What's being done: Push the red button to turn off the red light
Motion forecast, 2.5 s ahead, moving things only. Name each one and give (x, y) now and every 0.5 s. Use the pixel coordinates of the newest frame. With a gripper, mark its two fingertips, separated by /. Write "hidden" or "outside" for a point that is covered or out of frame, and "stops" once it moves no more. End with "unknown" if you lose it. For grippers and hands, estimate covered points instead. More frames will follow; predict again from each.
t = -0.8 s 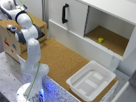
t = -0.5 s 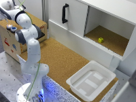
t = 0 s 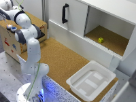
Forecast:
gripper: (10, 16)/(5, 19) (8, 18)/(7, 19) (8, 20)/(8, 20) (9, 22)/(9, 22) (10, 20)/(10, 20) (13, 16)/(12, 17)

